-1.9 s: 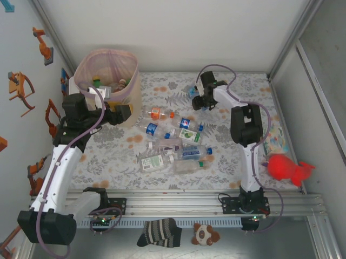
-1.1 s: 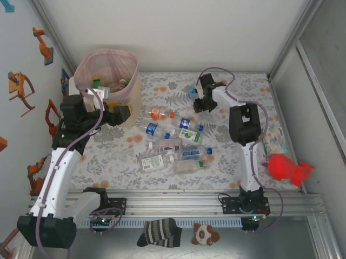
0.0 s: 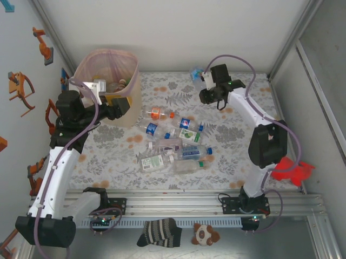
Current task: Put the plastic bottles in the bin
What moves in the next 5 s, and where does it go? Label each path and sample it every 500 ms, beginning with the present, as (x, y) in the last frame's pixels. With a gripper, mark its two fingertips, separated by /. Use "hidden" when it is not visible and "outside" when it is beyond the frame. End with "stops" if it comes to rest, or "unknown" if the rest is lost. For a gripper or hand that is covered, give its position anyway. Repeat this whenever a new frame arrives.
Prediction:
clear bottle with light blue label: (201, 83) (191, 74) (172, 83) (169, 83) (168, 86) (168, 85) (162, 82) (136, 63) (110, 58) (100, 73) (99, 84)
left gripper: (131, 99)/(120, 95) (138, 89)/(125, 85) (154, 82)/(142, 79) (163, 76)/(151, 74) (172, 77)/(160, 76) (171, 77)/(161, 77) (164, 75)/(155, 74) (137, 58)/(128, 57) (112, 55)/(102, 55) (104, 68)/(93, 68) (106, 80)/(95, 80)
right gripper: (201, 96)/(209, 91) (193, 94)/(202, 88) (179, 101)/(187, 94) (177, 101)/(184, 96) (175, 104)/(183, 98) (176, 105)/(184, 96) (176, 107)/(187, 94) (185, 110)/(193, 96) (188, 112)/(195, 98) (185, 117)/(192, 103) (178, 122)/(184, 107)

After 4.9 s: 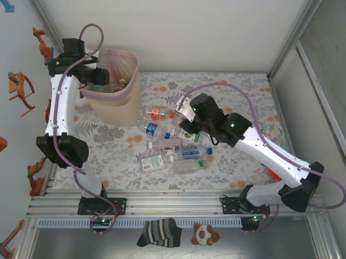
clear bottle with light blue label: (99, 84) hidden hidden hidden (106, 87) stops
left gripper: (105, 79)/(94, 79) (109, 84)/(98, 84) (112, 87)/(99, 87) (115, 86)/(97, 86) (113, 77)/(97, 77) (119, 83)/(102, 80) (127, 98)/(111, 94) (128, 106)/(111, 101) (128, 113)/(112, 109) stops
right gripper: (178, 122)/(184, 107) (178, 121)/(184, 106) (179, 119)/(185, 105) (181, 118)/(187, 104) (182, 118)/(188, 103) (181, 122)/(187, 108) (178, 128)/(185, 114) stops

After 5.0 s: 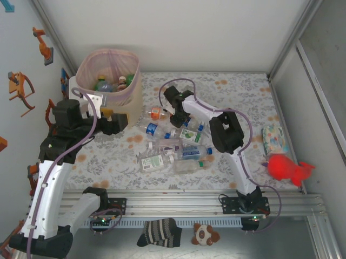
Pepsi bottle with blue cap: (188, 123) (189, 111) (188, 98) (187, 96) (188, 98) (187, 100) (187, 101) (186, 102) (158, 78) (122, 62) (107, 71)
left gripper: (128, 115)/(112, 110) (129, 113)/(114, 108) (143, 108)/(131, 101) (167, 112)/(158, 96) (185, 117)/(180, 95) (191, 121)/(186, 100) (193, 119)/(188, 104) (193, 118)/(188, 103) (167, 89)/(158, 80) (131, 70)/(121, 65) (113, 77)/(103, 70)
right gripper: (177, 124)/(183, 115) (176, 111)/(183, 103) (175, 96)/(183, 87) (175, 91)/(185, 79) (178, 97)/(189, 79) (177, 100)/(188, 80) (178, 102)/(189, 81) (184, 104)/(194, 83) (191, 105)/(200, 89) (191, 105)/(202, 91) (191, 106)/(203, 92)

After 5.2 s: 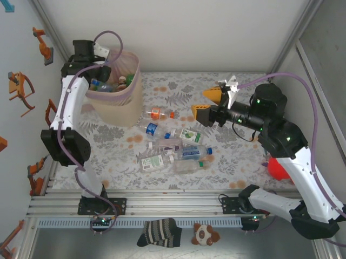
Pepsi bottle with blue cap: (102, 74) (104, 81) (105, 83) (108, 82) stops
left gripper: (107, 79)/(97, 71) (107, 85)/(97, 76) (112, 78)/(96, 69) (107, 73)/(96, 66) (108, 79)/(102, 76) (107, 77)/(100, 74) (106, 75)/(97, 72) (106, 87)/(96, 85) (106, 87)/(97, 85) (106, 86)/(97, 83) (108, 87)/(101, 82)
right gripper: (191, 106)/(203, 92) (191, 106)/(203, 93) (192, 106)/(203, 93) (193, 106)/(204, 93) (194, 106)/(205, 93) (192, 120)/(201, 107) (189, 147)/(194, 133) (185, 165)/(186, 148) (184, 169)/(184, 153) (182, 171)/(183, 156) (180, 170)/(181, 155)

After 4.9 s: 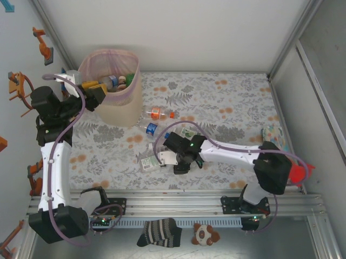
clear bottle with green cap: (188, 166) (183, 143) (179, 120) (169, 111) (168, 108) (157, 95) (127, 64) (113, 56) (115, 63) (121, 67) (125, 72)
left gripper: (106, 85)/(98, 82) (125, 96)/(119, 85) (143, 107)/(141, 87) (162, 121)/(161, 94) (168, 120)/(167, 97) (160, 103)/(154, 85) (132, 69)/(119, 58) (118, 55)/(104, 51) (121, 62)/(108, 58) (127, 66)/(114, 63) (130, 71)/(117, 68)
right gripper: (181, 173)/(181, 159) (176, 148)/(179, 131) (170, 124)/(177, 104) (167, 117)/(173, 94) (167, 113)/(174, 92) (178, 114)/(187, 90) (180, 116)/(190, 92) (181, 117)/(191, 93) stops

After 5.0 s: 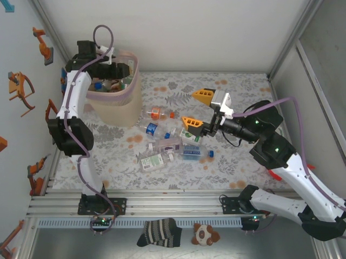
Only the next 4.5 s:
Pepsi bottle with blue cap: (108, 84) (108, 83) (107, 82) (108, 83) hidden (116, 79) (118, 74) (119, 70) stops
clear bottle with green cap: (125, 72) (125, 79) (125, 80) (126, 81) (129, 82) (137, 93) (134, 86) (131, 82) stops
beige bin with pink liner: (110, 87) (110, 87) (110, 87) (110, 88) (112, 88) (117, 87) (117, 84) stops
left gripper: (130, 71)/(117, 68) (131, 79)/(119, 75) (133, 77)/(115, 73) (131, 72)/(113, 70) (143, 96)/(127, 91) (146, 120)/(131, 108) (144, 116)/(130, 105) (145, 131)/(134, 120) (148, 160)/(141, 146) (150, 170)/(144, 154)
right gripper: (182, 118)/(192, 94) (182, 118)/(193, 95) (183, 118)/(194, 96) (185, 116)/(195, 95) (183, 118)/(195, 98) (184, 121)/(194, 101) stops

